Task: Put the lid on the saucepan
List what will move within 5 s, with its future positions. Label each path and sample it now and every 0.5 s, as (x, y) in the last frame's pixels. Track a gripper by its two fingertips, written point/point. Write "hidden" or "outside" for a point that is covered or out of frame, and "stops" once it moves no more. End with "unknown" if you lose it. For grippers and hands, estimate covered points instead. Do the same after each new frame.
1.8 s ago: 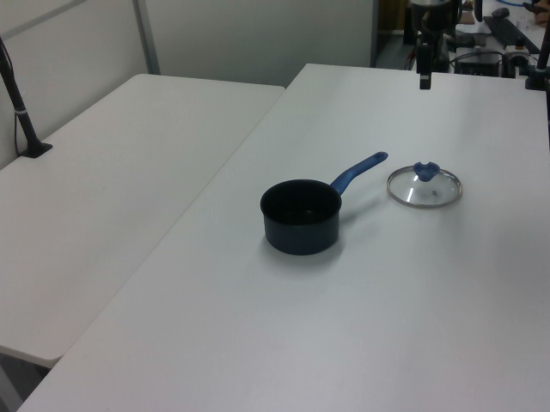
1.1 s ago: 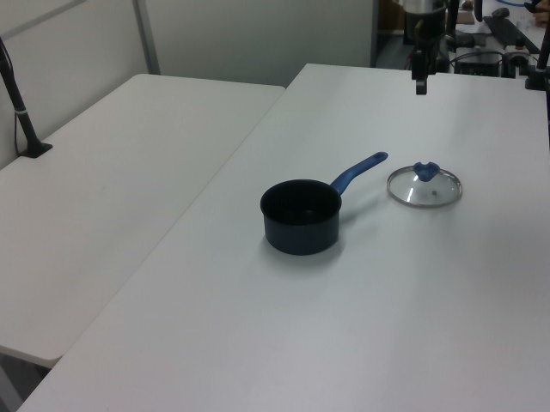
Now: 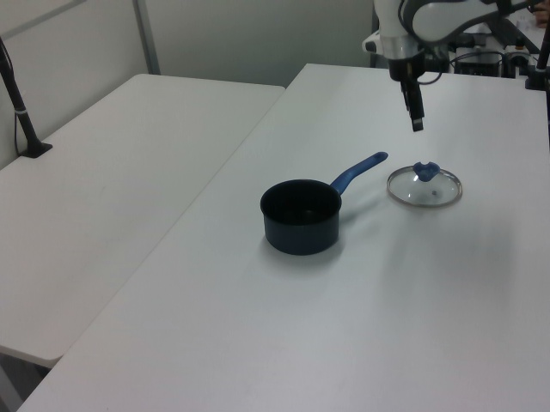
glass lid with blue knob: (425, 185) (425, 185) (425, 185) (425, 185) (425, 185) (425, 185) (425, 185) (423, 182) (423, 177) (429, 161) (428, 145)
gripper: (412, 112)/(418, 131) (414, 152)/(423, 173) (422, 162)/(432, 182) (421, 162)/(430, 180) (418, 165)/(427, 184) (421, 164)/(429, 183) (423, 164)/(431, 182) (426, 168)/(432, 182) (425, 161)/(431, 175) (432, 146)/(437, 159) (431, 128)/(435, 141)

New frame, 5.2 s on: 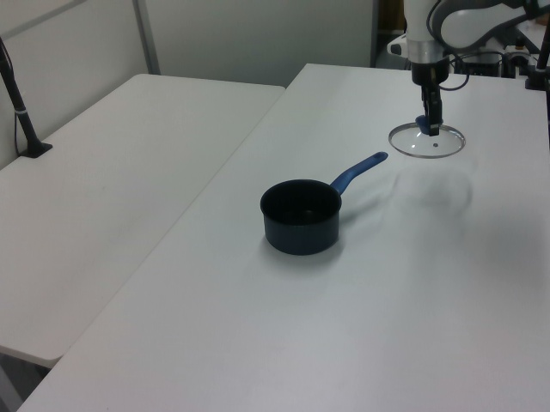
glass lid with blue knob: (427, 139) (416, 129) (388, 134) (364, 148) (353, 165) (340, 172) (325, 173) (306, 183) (303, 191) (301, 193) (303, 198)
gripper: (431, 123)/(434, 135) (421, 114)/(423, 125) (394, 116)/(394, 128) (371, 130)/(370, 143) (360, 149)/(357, 163) (347, 156)/(342, 169) (336, 157)/(329, 170) (317, 169)/(308, 182) (314, 176)/(306, 190) (311, 178)/(302, 192) (312, 184)/(304, 198)

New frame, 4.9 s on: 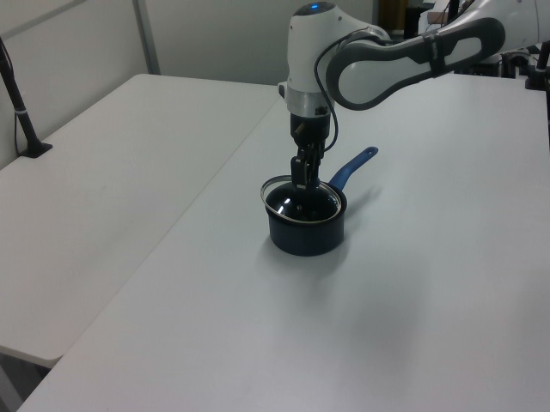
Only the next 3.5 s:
glass lid with blue knob: (302, 197) (316, 201) (319, 202) (326, 201) (332, 200) stops
dark saucepan with blue handle: (312, 213) (324, 213) (326, 213) (331, 212) (335, 212) stops
gripper: (312, 183)/(303, 197) (323, 186)/(316, 200) (327, 186)/(321, 201) (337, 185)/(331, 200) (338, 185)/(332, 201) (353, 185)/(347, 205) (358, 178)/(351, 204) (366, 142)/(357, 165)

